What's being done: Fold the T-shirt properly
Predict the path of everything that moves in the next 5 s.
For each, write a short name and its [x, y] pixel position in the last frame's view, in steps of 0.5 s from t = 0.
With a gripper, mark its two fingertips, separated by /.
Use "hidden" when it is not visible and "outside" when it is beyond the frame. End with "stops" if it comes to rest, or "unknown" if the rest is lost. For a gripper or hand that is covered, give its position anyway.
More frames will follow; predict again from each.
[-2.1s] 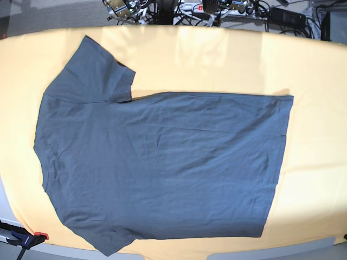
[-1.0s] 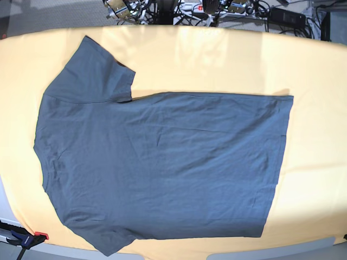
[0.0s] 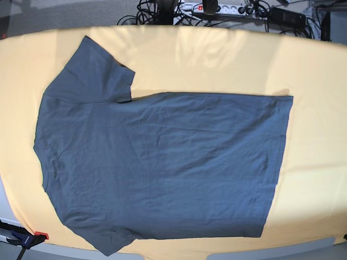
robot's left gripper: outside outside outside [271, 5]/[270, 4] [277, 55]/[276, 54] [286, 92]/[285, 90] [280, 108]/[277, 91] [273, 115]/[272, 102] [271, 110]/[271, 109] stops
robot's right gripper: outside outside outside outside [61, 55]/[60, 55] [91, 74]/[90, 74] [90, 74]/[90, 75] [90, 74]/[90, 75] [112, 42]/[97, 59] [101, 49]/[87, 63] [80, 63]/[79, 64]

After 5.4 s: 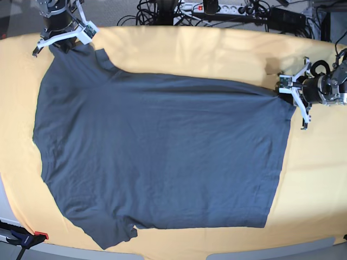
blue-grey T-shirt: [150, 149] [150, 133] [151, 120] [151, 122] [151, 127] [152, 134] stops
robot's left gripper: [279, 98]/[279, 96] [280, 85]/[280, 83] [282, 55]/[283, 54] [279, 56]/[280, 55] [266, 95]/[266, 93] [270, 115]/[270, 113] [267, 117]/[266, 116] [268, 119]/[268, 117] [284, 136]/[278, 114] [273, 83]/[275, 62] [280, 94]/[281, 74]
robot's right gripper: [66, 49]/[65, 51] [67, 22]/[66, 23] [54, 13]/[52, 14] [50, 36]/[49, 38] [63, 87]/[62, 89] [58, 109]/[56, 111] [64, 119]/[63, 120] [66, 125]/[61, 130] [65, 128]/[45, 144] [78, 72]/[63, 90] [78, 69]/[62, 87]

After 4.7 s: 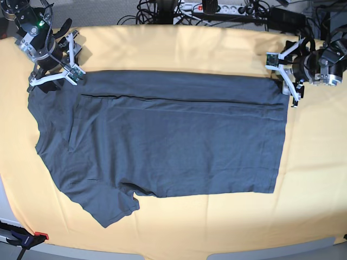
robot's left gripper: [277, 85]/[279, 65] [283, 108]/[282, 89] [286, 117]/[284, 98] [292, 110]/[292, 96] [289, 87]/[292, 73] [284, 94]/[286, 78] [283, 96]/[284, 79] [281, 98]/[282, 95] stops
robot's right gripper: [78, 69]/[62, 87] [78, 69]/[62, 88] [77, 69]/[62, 88] [77, 69]/[61, 88] [77, 69]/[61, 88] [76, 70]/[60, 88] [76, 71]/[60, 89] [76, 68]/[61, 87] [48, 74]/[35, 91] [43, 75]/[33, 88] [45, 90]/[33, 105]

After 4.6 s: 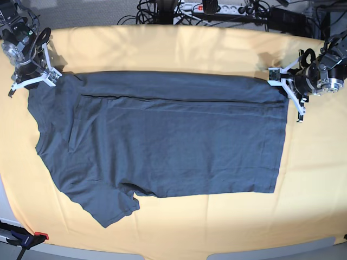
blue-grey T-shirt: [152, 136] [152, 136] [151, 138] [149, 128] [147, 117] [148, 105] [149, 100] [149, 99] [148, 97] [147, 92] [147, 90]
robot's left gripper: [281, 96]/[281, 94] [282, 96]/[282, 94] [284, 92]/[285, 90] [290, 77]/[291, 76] [292, 69]/[292, 68] [292, 43]/[292, 42] [290, 40]/[291, 39] [292, 42]/[292, 40] [289, 41]/[290, 40] [285, 24]/[286, 23] [284, 35]/[291, 16]
robot's right gripper: [42, 78]/[36, 87] [47, 88]/[36, 101] [29, 91]/[28, 92] [26, 70]/[25, 71] [28, 46]/[27, 48] [30, 39]/[29, 40] [37, 24]/[37, 26] [32, 26]/[32, 28] [28, 28]/[27, 29] [28, 21]/[27, 23] [31, 4]/[27, 21]

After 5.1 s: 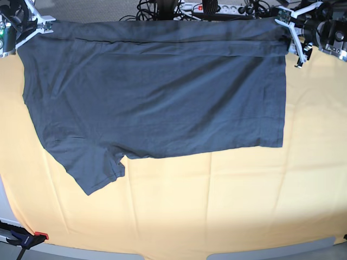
robot's left gripper: [285, 36]/[293, 15] [284, 55]/[288, 37] [313, 145]/[306, 128] [328, 154]/[320, 155] [283, 146]/[276, 148] [270, 141]/[268, 141] [279, 159]/[279, 159] [279, 164]/[278, 164] stops
robot's right gripper: outside/[26, 18] [39, 10]/[36, 30] [30, 75]/[19, 95] [32, 76]/[18, 93] [31, 78]/[17, 95] [32, 80]/[18, 97] [29, 88]/[13, 104] [15, 137]/outside [39, 173]/[26, 171] [55, 168]/[42, 163] [67, 159]/[54, 154]

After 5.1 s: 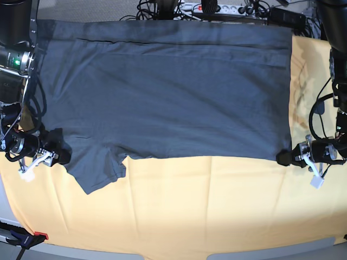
blue-grey T-shirt: [151, 92] [151, 92] [155, 104] [157, 110] [155, 108] [153, 106] [153, 104] [153, 101] [151, 95] stops
robot's left gripper: [278, 162]/[278, 162] [278, 162]/[278, 162] [283, 169]/[282, 169] [278, 193]/[278, 193] [276, 196]/[275, 196] [278, 189]/[278, 189] [292, 163]/[292, 163] [282, 124]/[282, 124] [299, 120]/[299, 120] [299, 100]/[299, 99] [303, 103]/[296, 92]
robot's right gripper: [72, 159]/[60, 155] [63, 166]/[62, 166] [59, 176]/[58, 176] [54, 197]/[53, 197] [52, 194]/[51, 194] [46, 179]/[45, 179] [39, 156]/[38, 156] [40, 150]/[40, 150] [42, 136]/[41, 137] [42, 135]/[41, 135] [40, 140]/[29, 145]

